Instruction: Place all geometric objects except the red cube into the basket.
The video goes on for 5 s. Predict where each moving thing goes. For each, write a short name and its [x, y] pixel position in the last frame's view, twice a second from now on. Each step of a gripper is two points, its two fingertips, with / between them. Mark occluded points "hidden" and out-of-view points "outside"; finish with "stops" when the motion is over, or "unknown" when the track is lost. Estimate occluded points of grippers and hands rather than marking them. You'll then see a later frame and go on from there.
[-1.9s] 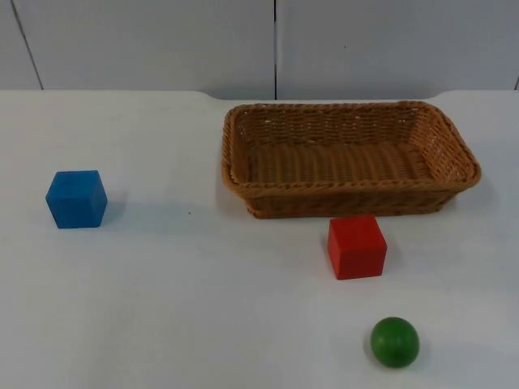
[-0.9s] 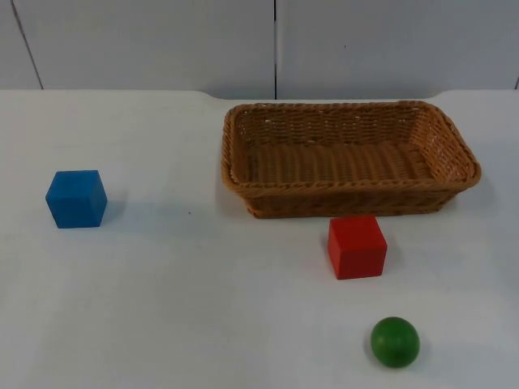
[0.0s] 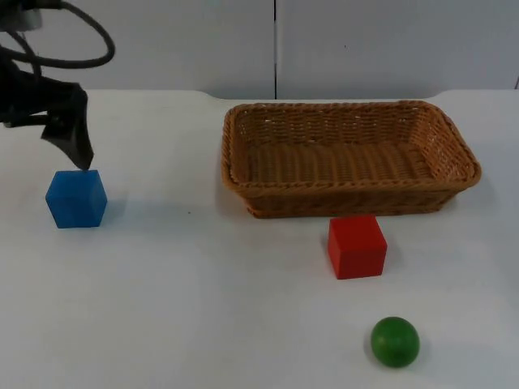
blue cube: [76, 199] [76, 199] [75, 196] [71, 157] [103, 63] [240, 82] [272, 134] [277, 152] stops
left gripper: [0, 175]/[86, 169] [31, 204]/[115, 201] [45, 217]/[122, 215] [46, 175]/[101, 179] [71, 71]/[132, 86] [211, 84]/[260, 104] [247, 136]/[291, 154] [245, 154]/[316, 177] [242, 116]/[318, 135] [176, 121]/[258, 138] [66, 195]/[104, 197]

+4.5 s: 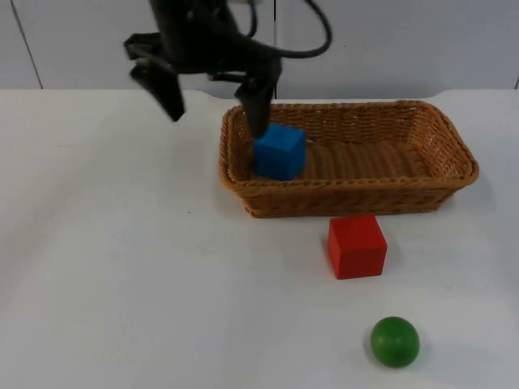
green ball: [395, 342] [395, 342] [395, 342] [395, 342] [395, 342] [395, 342] [395, 342] hidden hidden [496, 112] [429, 123]
left gripper: [176, 121]/[258, 138] [66, 195]/[104, 197] [0, 239]/[12, 232] outside outside outside outside outside outside outside outside
right gripper: outside outside outside outside outside [445, 352]/[503, 318] [385, 354]/[447, 309] [438, 262]/[492, 227] [500, 190]/[517, 163] [478, 145]/[517, 128] [407, 145]/[449, 133]

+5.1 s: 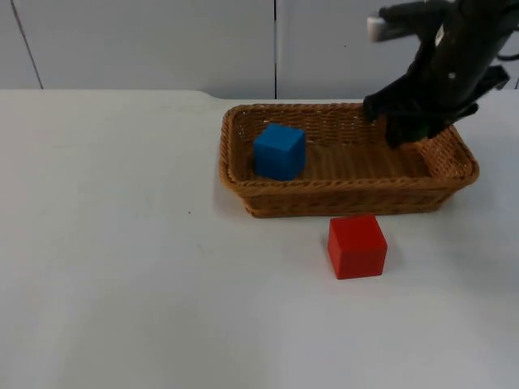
green ball: [413, 126] [398, 161] stops
right gripper: [392, 147]/[432, 135] [379, 173]/[422, 160] [390, 91]/[457, 77] [473, 19]/[517, 4] outside outside outside outside outside outside outside

